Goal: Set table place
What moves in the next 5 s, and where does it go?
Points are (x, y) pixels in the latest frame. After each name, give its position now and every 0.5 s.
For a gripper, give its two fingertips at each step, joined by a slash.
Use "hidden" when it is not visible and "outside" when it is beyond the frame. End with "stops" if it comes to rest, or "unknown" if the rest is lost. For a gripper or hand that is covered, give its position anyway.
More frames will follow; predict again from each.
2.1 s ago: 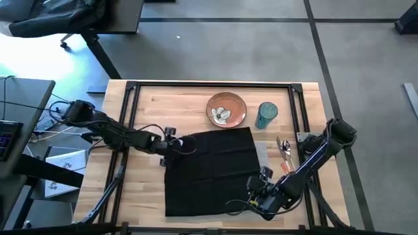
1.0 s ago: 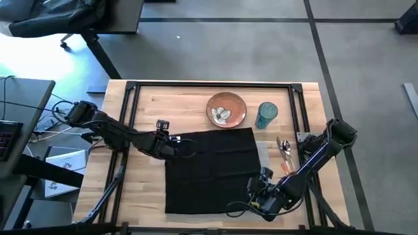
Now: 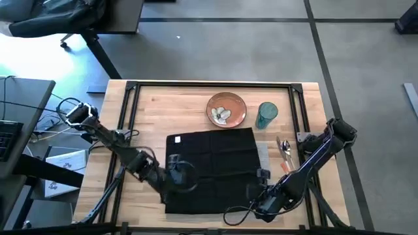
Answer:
left gripper: (184, 176)/(178, 191) (181, 187)/(177, 198) (178, 197)/(175, 205) (177, 200)/(175, 206) (177, 202)/(175, 206) (176, 203)/(175, 206) (176, 203)/(174, 206) (170, 210)/(169, 213) (167, 219)/(166, 222) (170, 228)/(168, 231) (173, 230)/(172, 233)
right gripper: (248, 189)/(248, 198) (251, 191)/(251, 198) (253, 193)/(254, 199) (253, 194)/(254, 199) (253, 194)/(254, 198) (253, 195)/(254, 198) (255, 195)/(255, 198) (259, 198)/(260, 201) (262, 202)/(263, 205) stops

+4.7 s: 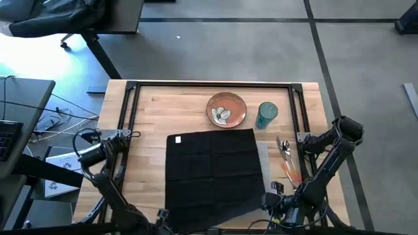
black cloth napkin: (214, 178) (214, 178) (213, 177) (212, 183) (210, 176) (209, 168) (210, 164) stops
left gripper: (172, 231)/(171, 234) (174, 230)/(172, 232) (172, 228)/(170, 231) (165, 232)/(164, 234) (167, 207)/(165, 210) (171, 181)/(170, 184) (174, 164)/(173, 167) (174, 158)/(173, 161) (173, 155)/(172, 157) (172, 155)/(173, 159) (173, 164)/(174, 173)
right gripper: (263, 202)/(264, 205) (263, 201)/(264, 204) (263, 200)/(264, 203) (265, 208)/(265, 210) (257, 188)/(257, 190) (250, 166)/(251, 168) (247, 151)/(248, 153) (245, 145)/(246, 148) (244, 143)/(244, 146) (245, 142)/(245, 149) (246, 156)/(247, 169)

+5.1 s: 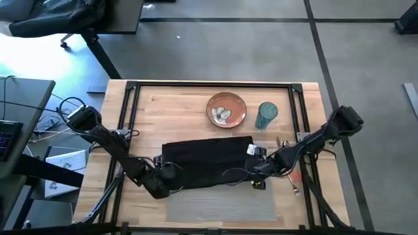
left gripper: (174, 166)/(174, 176) (175, 164)/(174, 176) (176, 161)/(174, 176) (176, 159)/(175, 174) (176, 156)/(175, 172) (176, 155)/(175, 171) (176, 156)/(175, 171) (175, 156)/(174, 171) (175, 156)/(174, 172) (173, 155)/(172, 166) (171, 159)/(170, 166)
right gripper: (247, 160)/(248, 174) (247, 158)/(247, 173) (247, 156)/(247, 171) (245, 155)/(246, 170) (243, 153)/(245, 168) (242, 152)/(244, 167) (243, 153)/(244, 168) (245, 153)/(247, 168) (250, 153)/(251, 168) (253, 151)/(254, 162) (258, 155)/(258, 163)

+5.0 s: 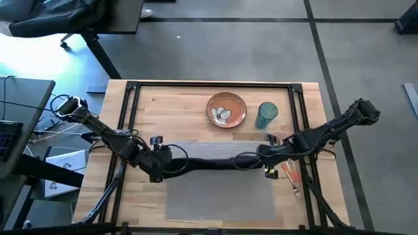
black cloth napkin: (214, 164) (213, 193) (214, 174) (218, 169) (221, 169) (221, 169) (221, 170) (219, 169) (221, 169) stops
gray woven placemat: (220, 181) (220, 181) (220, 181) (220, 181) (220, 181) (220, 181) (220, 181) (218, 180) (222, 180) (226, 179) (229, 179)
left gripper: (171, 159)/(170, 166) (164, 184)/(161, 193) (172, 164)/(170, 172) (173, 156)/(172, 165) (178, 156)/(176, 168) (193, 161)/(191, 176) (197, 162)/(195, 177) (197, 162)/(195, 177) (202, 161)/(200, 175) (207, 160)/(205, 174) (210, 159)/(209, 172)
right gripper: (258, 155)/(258, 163) (267, 180)/(269, 187) (261, 164)/(261, 172) (260, 159)/(259, 168) (266, 160)/(265, 172) (267, 169)/(266, 182) (264, 170)/(261, 183) (261, 169)/(258, 181) (261, 169)/(259, 179) (262, 170)/(260, 178) (257, 167)/(255, 173)

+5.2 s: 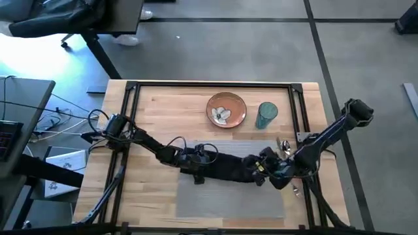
black cloth napkin: (220, 166) (210, 165) (205, 164) stops
left gripper: (210, 159)/(209, 172) (206, 157)/(204, 171) (189, 154)/(188, 169) (187, 154)/(186, 169) (184, 154)/(183, 169) (186, 150)/(184, 162) (190, 142)/(188, 152) (194, 140)/(190, 148) (195, 145)/(189, 155) (196, 150)/(189, 161) (201, 151)/(195, 163)
right gripper: (246, 161)/(245, 165) (228, 151)/(228, 155) (213, 150)/(213, 154) (205, 150)/(205, 154) (197, 150)/(197, 154) (201, 151)/(200, 158) (215, 154)/(212, 165) (223, 156)/(219, 170) stops

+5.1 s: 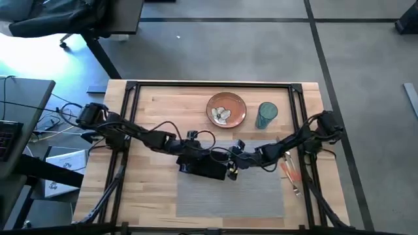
black cloth napkin: (202, 164) (202, 164) (202, 164) (202, 163) (203, 164) (205, 165) (206, 165) (207, 165) (205, 168) (201, 174) (198, 180)
gray woven placemat: (229, 179) (229, 179) (229, 179) (229, 179) (229, 179) (229, 179) (230, 180) (231, 182) (232, 184) (233, 186) (233, 187)
left gripper: (202, 151)/(197, 164) (199, 153)/(194, 167) (195, 155)/(190, 170) (190, 156)/(183, 170) (192, 156)/(186, 170) (192, 155)/(189, 170) (192, 156)/(189, 168) (194, 158)/(192, 167) (199, 163)/(196, 171) (205, 172)/(203, 179) (212, 180)/(209, 186)
right gripper: (224, 155)/(220, 169) (225, 154)/(221, 169) (225, 154)/(221, 169) (225, 155)/(221, 170) (221, 156)/(218, 171) (218, 158)/(214, 173) (226, 160)/(221, 174) (239, 161)/(234, 176) (245, 163)/(240, 178) (246, 167)/(242, 181) (248, 170)/(244, 184)

